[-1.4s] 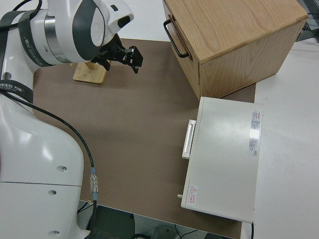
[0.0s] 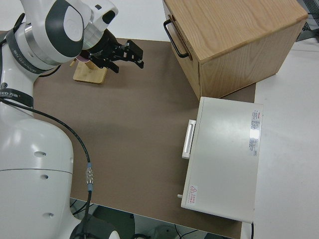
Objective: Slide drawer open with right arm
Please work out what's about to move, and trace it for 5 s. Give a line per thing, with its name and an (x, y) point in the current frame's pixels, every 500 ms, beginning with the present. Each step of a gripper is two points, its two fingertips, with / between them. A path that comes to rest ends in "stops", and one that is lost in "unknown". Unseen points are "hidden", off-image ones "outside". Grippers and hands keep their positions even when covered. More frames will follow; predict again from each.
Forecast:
wooden drawer with black handle: (215, 30) (215, 30) (215, 30) (215, 30) (215, 30) (215, 30) (215, 30) (215, 30) (212, 31) (190, 41) (167, 51)
robot's right gripper: (143, 67)/(120, 71) (145, 54)/(129, 68) (141, 45)/(135, 63) (142, 38)/(144, 55) (154, 32)/(158, 49) (171, 28)/(174, 44) (175, 30)/(177, 39) (176, 33)/(176, 37) (171, 35)/(172, 38) (151, 44)/(152, 47) (124, 56)/(126, 58)

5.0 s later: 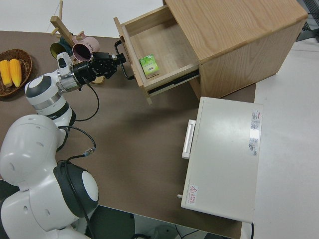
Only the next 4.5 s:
wooden drawer with black handle: (167, 51) (155, 56) (151, 58) stops
small green packet: (150, 66) (136, 72) (132, 73) (132, 74) (135, 75) stops
robot's right gripper: (124, 56)/(126, 58) (109, 63)/(110, 66) (107, 64)/(109, 66) (106, 64)/(108, 67) (97, 61)/(106, 73) (95, 63)/(102, 76) (76, 65)/(76, 78) (86, 63)/(70, 73) (122, 64)/(95, 66) (143, 67)/(115, 68)

